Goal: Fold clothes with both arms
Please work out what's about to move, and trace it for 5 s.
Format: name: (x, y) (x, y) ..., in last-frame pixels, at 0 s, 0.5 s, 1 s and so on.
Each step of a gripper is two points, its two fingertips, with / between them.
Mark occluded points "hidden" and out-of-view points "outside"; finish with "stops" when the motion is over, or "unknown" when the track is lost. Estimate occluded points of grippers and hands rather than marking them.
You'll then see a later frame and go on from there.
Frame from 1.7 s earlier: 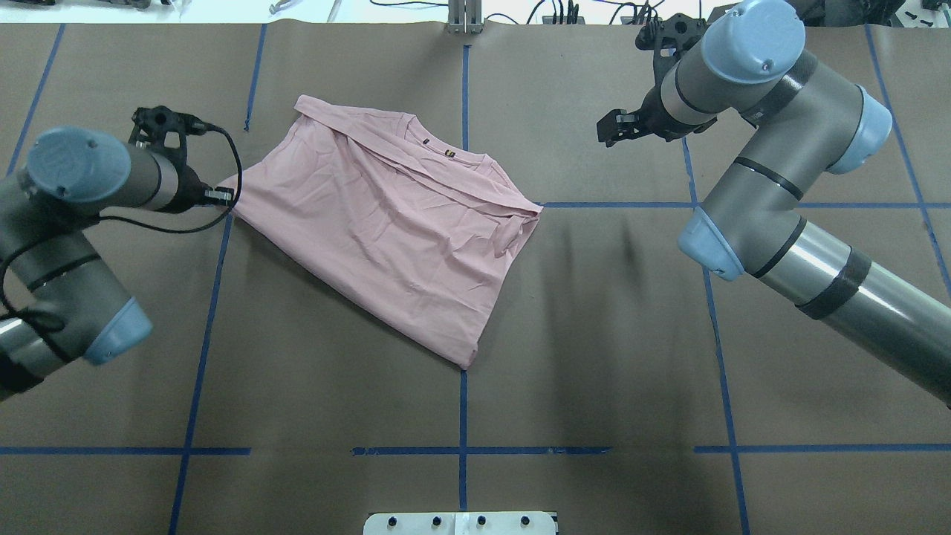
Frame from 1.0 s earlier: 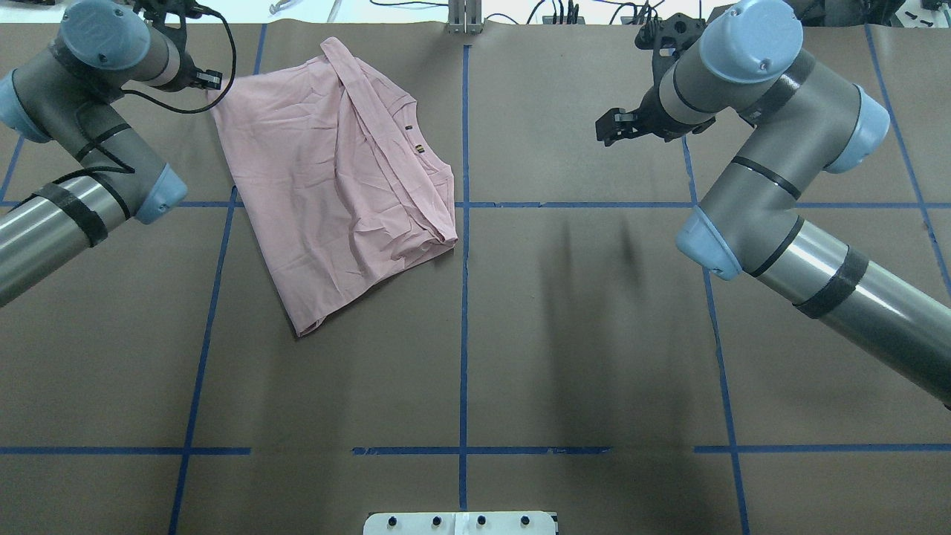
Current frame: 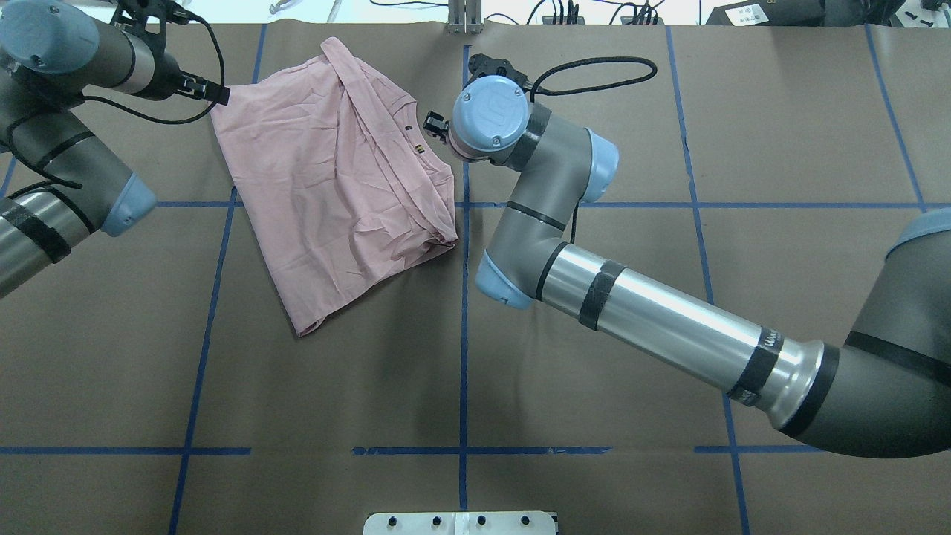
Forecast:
pink shirt: (330, 183) (330, 183) (330, 183) (330, 183) (330, 183) (330, 183) (334, 185) (386, 210) (435, 236) (453, 251) (453, 251)
robot's right gripper: (447, 139)/(479, 153) (434, 159)/(461, 170) (436, 171)/(460, 178) (436, 176)/(460, 183) (439, 180)/(455, 185) (447, 184)/(456, 186) (452, 184)/(452, 184) (494, 224)/(495, 224) (546, 286)/(546, 286) (557, 311)/(572, 312) (529, 327)/(585, 320)

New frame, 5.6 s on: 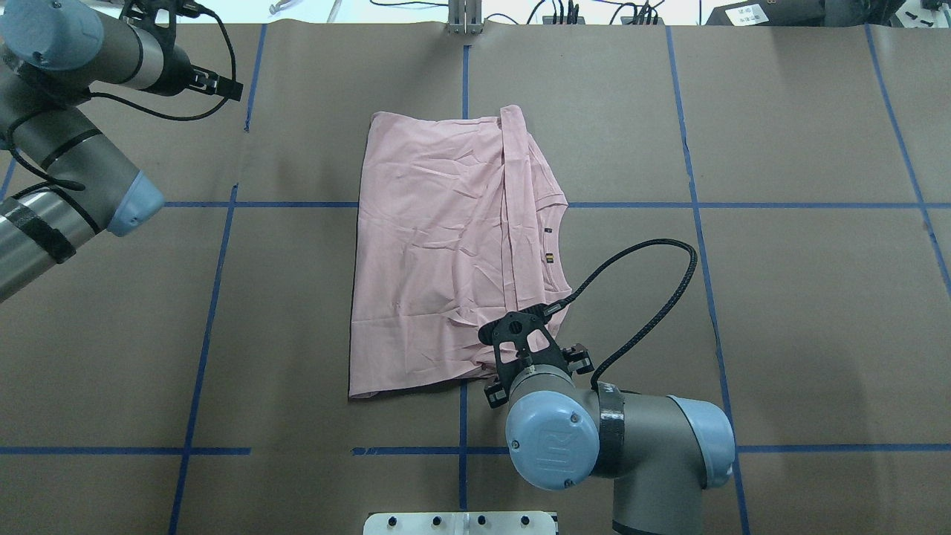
robot's right gripper: (518, 372)/(552, 357) (539, 356)/(542, 355) (553, 357)/(554, 357) (559, 378)/(574, 372) (538, 363)/(590, 342) (526, 348)/(579, 326) (538, 351)/(590, 328) (566, 341)/(617, 318) (604, 333)/(657, 310) (543, 316)/(593, 296) (521, 314)/(554, 301)

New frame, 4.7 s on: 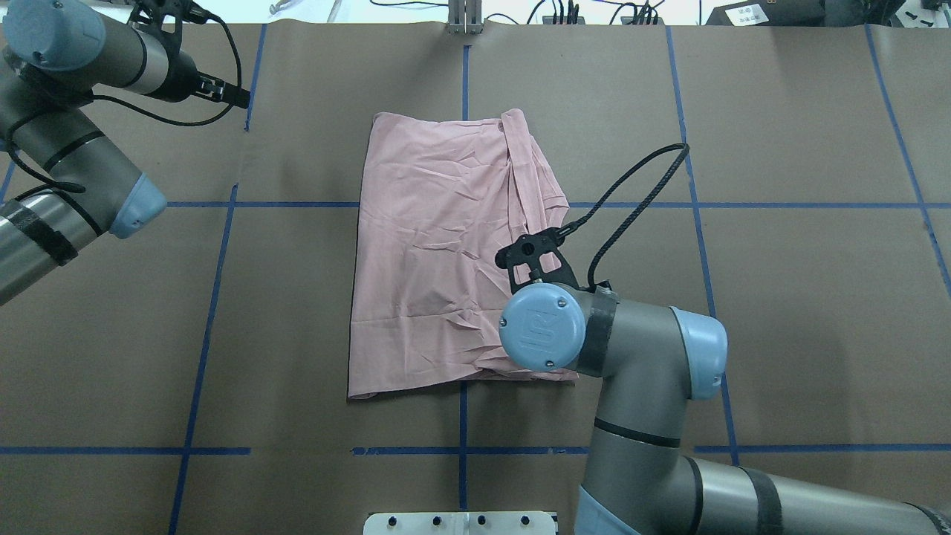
robot's left gripper: (200, 86)/(248, 102) (199, 87)/(247, 103) (199, 87)/(247, 103) (199, 87)/(247, 103) (200, 87)/(247, 103) (200, 88)/(248, 104) (217, 89)/(265, 99) (303, 185)/(353, 180) (350, 319)/(393, 306) (353, 363)/(388, 354) (351, 385)/(386, 377)
robot's right gripper: (527, 313)/(573, 294) (521, 319)/(550, 306) (532, 322)/(544, 316) (543, 317)/(543, 317) (576, 321)/(576, 321) (568, 326)/(598, 312) (531, 279)/(586, 263) (529, 274)/(585, 282) (528, 301)/(574, 321) (527, 304)/(571, 325) (529, 309)/(573, 330)

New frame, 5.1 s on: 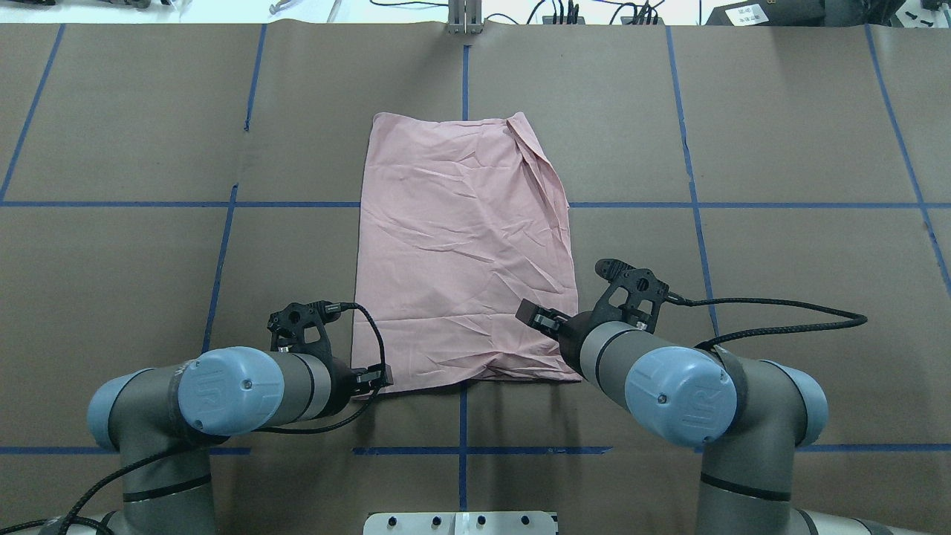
robot's left gripper: (350, 386)/(386, 378) (352, 391)/(383, 384) (354, 393)/(382, 387) (371, 390)/(372, 389) (375, 388)/(377, 388) stops
robot's right gripper: (528, 309)/(573, 330) (527, 309)/(572, 330) (526, 310)/(571, 330) (522, 320)/(567, 340) (515, 337)/(552, 356) (525, 347)/(557, 365) (519, 356)/(552, 374) (517, 359)/(548, 377) (519, 358)/(544, 372) (532, 364)/(535, 365) (529, 362)/(532, 364)

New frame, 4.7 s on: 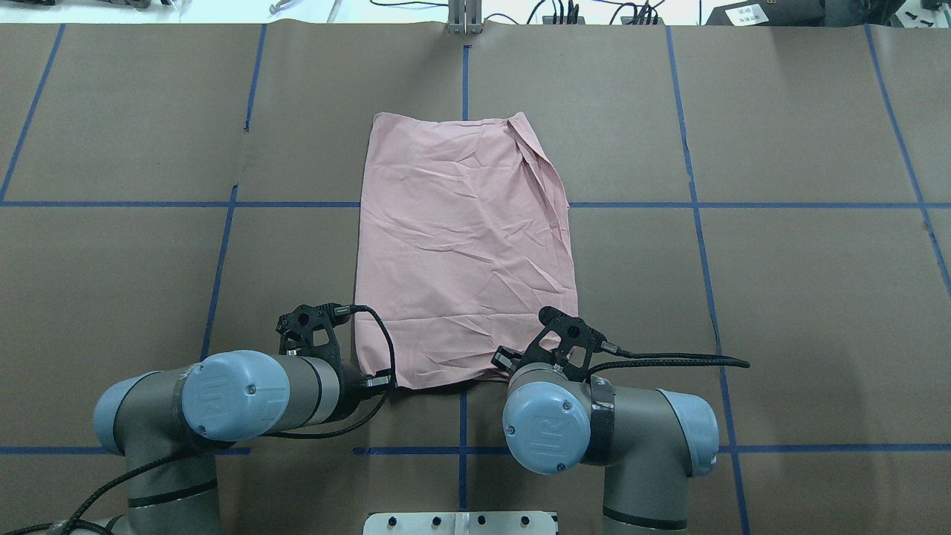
pink shirt: (462, 254) (459, 280) (456, 288) (454, 282) (452, 276) (450, 272) stops
robot's left gripper: (379, 386)/(381, 385) (369, 386)/(371, 385) (338, 412)/(341, 412) (344, 317)/(347, 316) (341, 238)/(344, 238) (350, 227)/(352, 227) (347, 228)/(350, 228) (298, 200)/(346, 205) (287, 195)/(340, 201) (288, 194)/(342, 199) (294, 200)/(347, 203)
robot's right gripper: (532, 364)/(534, 365) (531, 363)/(534, 365) (546, 385)/(550, 387) (531, 316)/(534, 317) (512, 235)/(515, 236) (498, 210)/(500, 212) (503, 207)/(506, 209) (472, 203)/(511, 214) (450, 242)/(504, 244) (504, 196)/(554, 194) (556, 132)/(608, 127)

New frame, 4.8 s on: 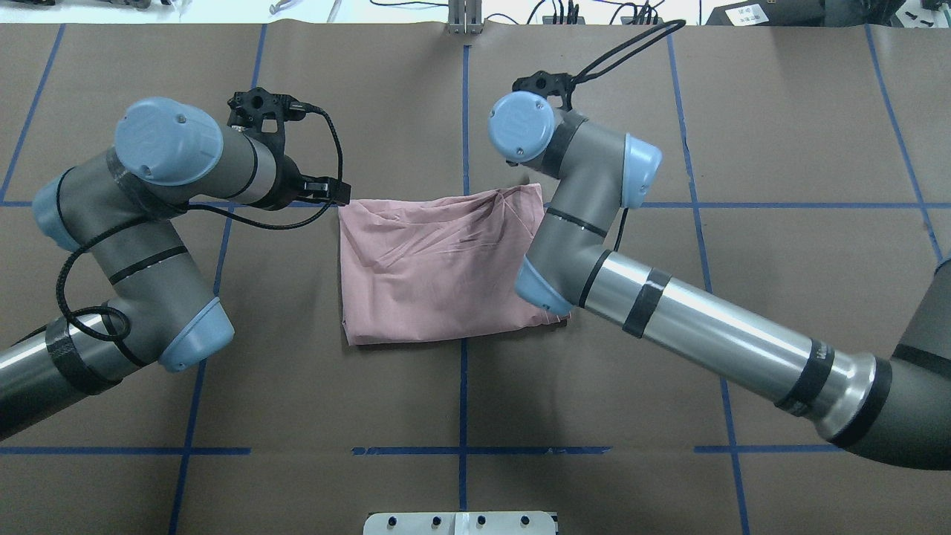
robot's left gripper: (290, 195)/(343, 200) (313, 216)/(365, 217) (313, 228)/(364, 231) (263, 173)/(314, 185) (212, 128)/(265, 146) (33, 79)/(94, 114) outside outside outside stops
robot's right gripper: (544, 152)/(594, 148) (550, 123)/(603, 118) (554, 126)/(608, 121) (562, 131)/(615, 127) (581, 135)/(634, 131) (734, 113)/(788, 100) (926, 129)/outside outside outside outside outside

